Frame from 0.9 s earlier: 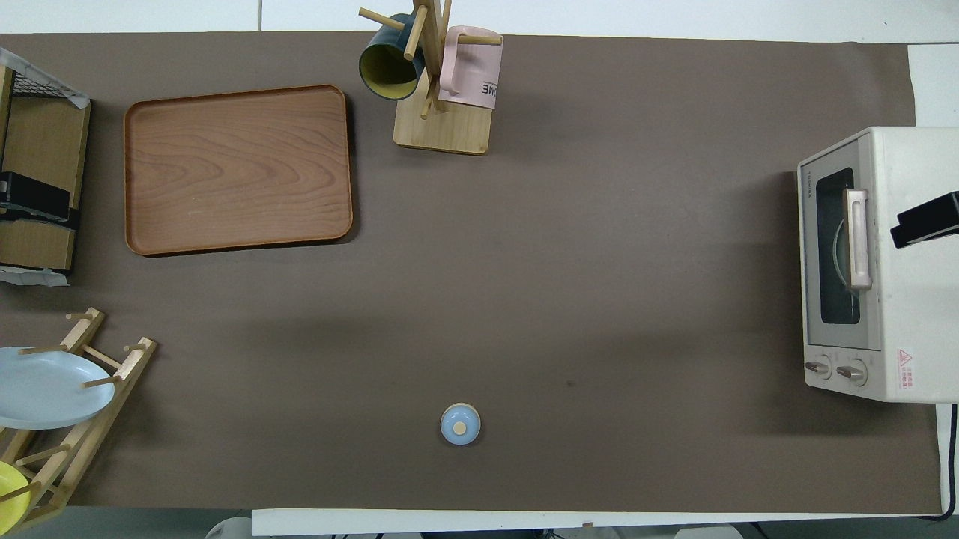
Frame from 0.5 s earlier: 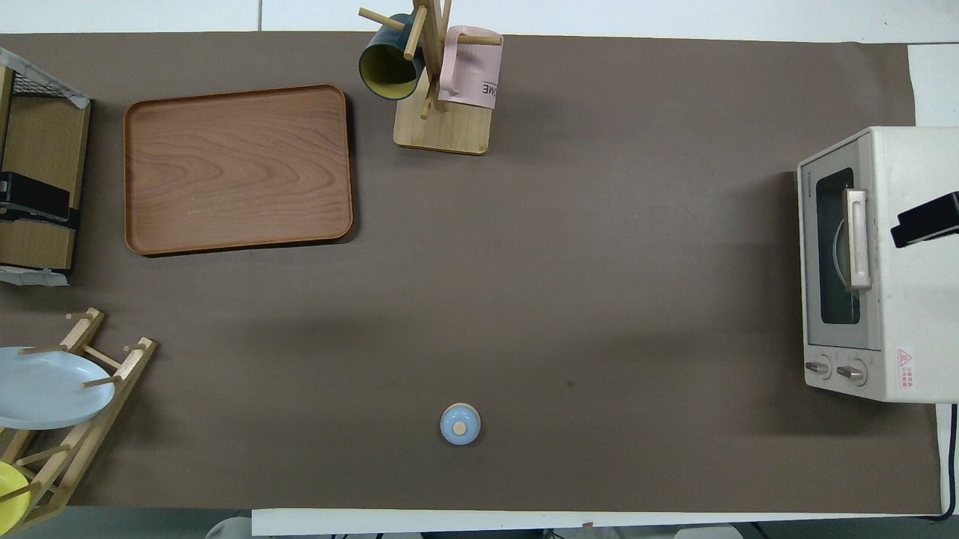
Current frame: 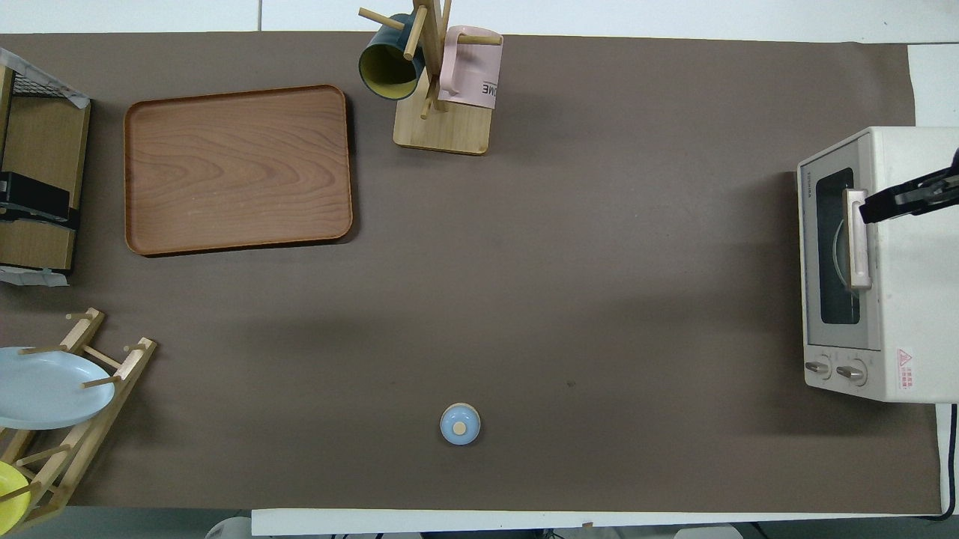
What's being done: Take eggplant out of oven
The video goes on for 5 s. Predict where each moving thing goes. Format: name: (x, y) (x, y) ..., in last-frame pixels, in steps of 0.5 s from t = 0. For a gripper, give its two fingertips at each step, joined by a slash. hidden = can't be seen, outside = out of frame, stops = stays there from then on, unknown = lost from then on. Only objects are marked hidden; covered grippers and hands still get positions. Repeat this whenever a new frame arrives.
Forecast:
toaster oven door: (839, 244) (839, 244) (834, 244) (806, 246) (773, 251) (761, 253) stops
light green plate: hidden hidden hidden hidden hidden hidden (838, 258) hidden hidden (614, 252) (504, 269)
dark purple eggplant: hidden hidden hidden hidden hidden hidden (818, 265) hidden hidden (669, 263) (536, 281)
robot's left gripper: (68, 220)/outside (68, 220)/outside (68, 220)/outside (68, 220)/outside (68, 220)/outside (68, 220)/outside (68, 220)/outside (69, 221)/outside (69, 223)/outside (49, 229)/outside (40, 243)/outside
robot's right gripper: (902, 207)/(862, 217) (866, 226)/(865, 226) (854, 231)/(853, 231) (766, 227)/(766, 227) (721, 228)/(720, 229) (684, 224)/(682, 224) (765, 237)/(731, 238) (784, 255)/(754, 257) (751, 251)/(750, 251) (517, 260)/(516, 260) (414, 265)/(404, 263)

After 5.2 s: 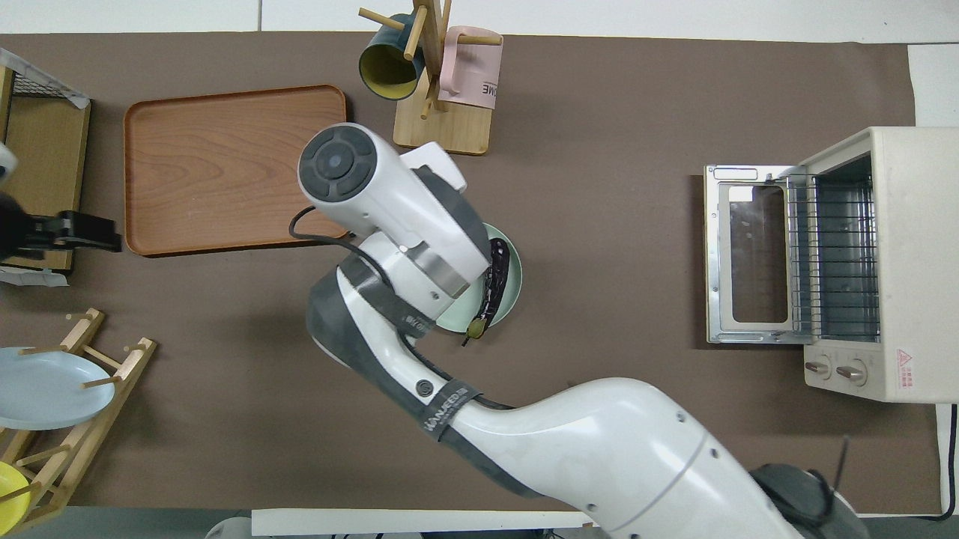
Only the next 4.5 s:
toaster oven door: (754, 255) (754, 255) (754, 254) (769, 251) (826, 245) (839, 244) stops
dark purple eggplant: (490, 287) (490, 287) (490, 287) (490, 287) hidden (475, 281) (331, 219) (221, 159) (229, 160) (229, 160)
robot's left gripper: (116, 242)/(41, 250) (398, 252)/(343, 257) (417, 256)/(366, 260) (496, 273)/(442, 275) (500, 286)/(465, 288) (483, 279)/(466, 281) (307, 198)/(288, 202) (241, 155)/(220, 159) (210, 134)/(151, 143) (12, 233)/outside
robot's right gripper: (439, 239)/(411, 234) (654, 205)/(653, 205) (689, 245)/(689, 245) (715, 240)/(714, 240) (892, 216)/(871, 222) outside/(911, 243) outside/(895, 235) outside/(892, 239) stops

